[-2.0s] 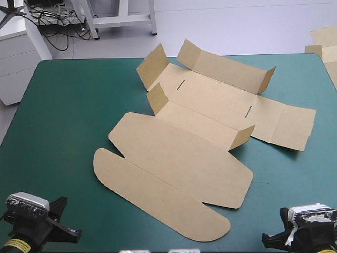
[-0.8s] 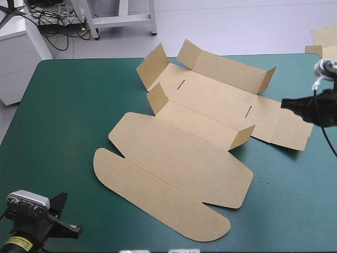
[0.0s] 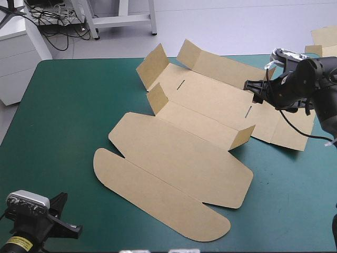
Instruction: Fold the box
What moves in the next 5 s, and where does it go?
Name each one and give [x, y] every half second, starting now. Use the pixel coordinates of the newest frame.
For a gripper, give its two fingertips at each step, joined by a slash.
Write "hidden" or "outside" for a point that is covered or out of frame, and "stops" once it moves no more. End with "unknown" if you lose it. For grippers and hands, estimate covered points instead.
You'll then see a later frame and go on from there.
brown cardboard box: [196, 141] [196, 141] [196, 141] [195, 146] [195, 151] [194, 156] [173, 160] [166, 168] stops
right gripper: [254, 102]/[282, 110] [240, 128]/[261, 137] [236, 140]/[252, 146] [234, 136]/[245, 141] [231, 130]/[238, 133] [229, 124]/[232, 125] [190, 119]/[191, 117] [167, 124]/[168, 122] [166, 124]/[167, 116] [257, 105]/[272, 103] [320, 136]/[336, 136]

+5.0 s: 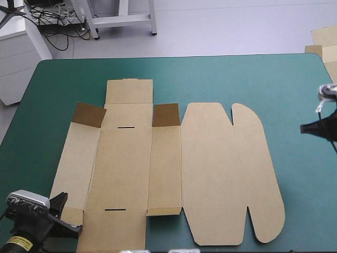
left gripper: [35, 196]/[66, 193] [33, 190]/[65, 188] [32, 130]/[64, 135] [17, 125]/[39, 136] [2, 121]/[15, 137] [2, 128]/[17, 142] [18, 127]/[30, 139] [45, 145]/[52, 156] [63, 163]/[73, 169] [76, 177]/[87, 179] [78, 181]/[84, 184]
right gripper: [321, 134]/[336, 134] [297, 183]/[322, 186] [293, 192]/[317, 196] [291, 192]/[315, 196] [289, 192]/[314, 196] stops

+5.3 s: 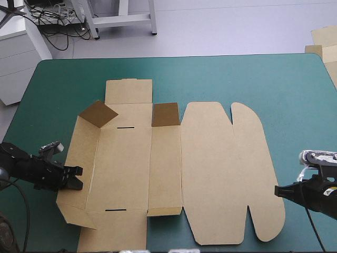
brown cardboard box: [168, 168] [178, 169] [187, 170] [198, 170] [211, 169] [216, 173] [218, 176] [217, 173] stops
left gripper: [79, 184]/[82, 187] [99, 157]/[102, 158] [118, 129]/[121, 129] [143, 105]/[146, 104] [170, 100]/[172, 99] [180, 110]/[182, 108] [182, 115]/[184, 113] [179, 110]/[181, 109] stops
right gripper: [287, 192]/[311, 196] [286, 193]/[311, 196] [286, 193]/[310, 196] [285, 193]/[310, 196] [285, 193]/[310, 196] [285, 193]/[310, 196] [282, 193]/[300, 199] [275, 186]/[278, 200] [275, 165]/[281, 178] [276, 132]/[282, 140] [276, 97]/[283, 100]

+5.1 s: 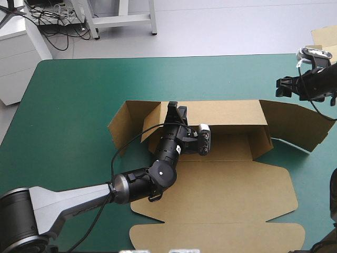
brown cardboard box: [217, 173] [215, 173] [211, 173] [208, 173] [208, 173] [207, 173] [207, 173] [207, 172] stops
left gripper: [181, 109]/[183, 107] [180, 108]/[182, 106] [179, 107]/[181, 105] [179, 107]/[181, 105] [179, 107]/[181, 105] [178, 107]/[181, 105] [178, 107]/[180, 105] [177, 106]/[180, 105] [176, 106]/[179, 105] [176, 106]/[178, 105] [173, 106]/[175, 105]
right gripper: [276, 93]/[283, 96] [275, 106]/[282, 108] [274, 121]/[280, 124] [265, 125]/[268, 128] [262, 134]/[264, 136] [259, 143]/[260, 146] [250, 140]/[251, 143] [244, 135]/[245, 139] [242, 134]/[243, 138] [242, 129]/[244, 132] [241, 121]/[245, 122]

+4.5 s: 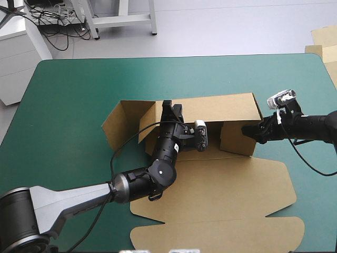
brown cardboard box: [206, 171] [206, 170] [207, 169] [208, 168] [212, 170] [212, 170] [209, 166] [207, 164] [206, 163] [205, 156] [203, 153]
left gripper: [176, 106]/[179, 105] [173, 106]/[175, 105] [174, 108]/[176, 105] [187, 121]/[191, 110] [169, 109]/[185, 91] [70, 85]/[102, 81] [12, 91]/[43, 98] [21, 105]/[37, 121] [20, 109]/[34, 126] stops
right gripper: [242, 129]/[244, 133] [241, 122]/[245, 123] [240, 115]/[246, 114] [239, 113]/[244, 111] [243, 112]/[248, 111] [246, 109]/[251, 108] [240, 104]/[247, 103] [241, 92]/[253, 89] [246, 86]/[262, 83] [236, 106]/[253, 104] [234, 111]/[245, 110]

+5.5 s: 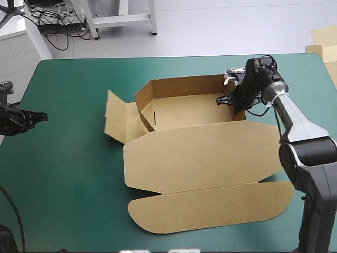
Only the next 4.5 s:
brown cardboard box: [200, 151] [196, 134] [192, 139] [184, 145] [177, 151] [172, 157] [168, 162] [156, 168] [147, 175] [149, 178]
left gripper: [20, 110]/[34, 126] [50, 109]/[61, 120] [85, 103]/[91, 109] [101, 100]/[103, 105] [110, 102]/[111, 106] [118, 106]/[119, 109] [123, 112]/[123, 117] [118, 120]/[118, 125] [103, 126]/[103, 130] [96, 134]/[103, 134]
right gripper: [235, 113]/[239, 112] [242, 98]/[245, 98] [241, 100]/[244, 102] [230, 105]/[233, 107] [219, 108]/[222, 109] [210, 110]/[213, 112] [205, 114]/[208, 115] [195, 119]/[198, 121] [186, 127]/[188, 128] [185, 128]/[188, 130]

